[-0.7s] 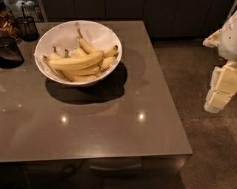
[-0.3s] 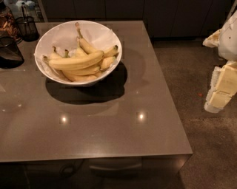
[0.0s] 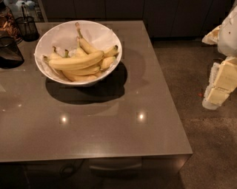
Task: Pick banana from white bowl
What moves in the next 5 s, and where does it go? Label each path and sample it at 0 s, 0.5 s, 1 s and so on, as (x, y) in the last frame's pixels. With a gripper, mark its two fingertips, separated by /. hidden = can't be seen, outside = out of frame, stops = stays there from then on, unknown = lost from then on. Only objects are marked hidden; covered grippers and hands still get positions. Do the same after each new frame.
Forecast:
robot gripper: (209, 106)/(203, 40) (191, 91)/(184, 29) (171, 82)/(166, 21) (151, 75)/(147, 16) (131, 69)/(129, 10) (111, 65)/(113, 9) (90, 61)/(96, 9) (78, 60)/(87, 15) (72, 63)/(81, 23) (68, 66)/(76, 30) (67, 69)/(73, 36)

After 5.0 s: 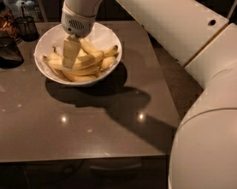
yellow banana: (75, 62) (75, 62) (75, 62) (75, 62) (75, 62) (75, 62) (74, 62) (68, 58) (61, 55) (61, 61) (63, 70)
robot gripper: (67, 69)/(73, 36) (67, 71)/(72, 40) (67, 73)/(72, 43) (68, 76)/(73, 47) (69, 74)/(73, 52) (71, 70)/(73, 56) (71, 70)/(73, 56) (65, 67)/(68, 53) (59, 65)/(62, 50) (58, 72)/(62, 56) (59, 82)/(63, 66)

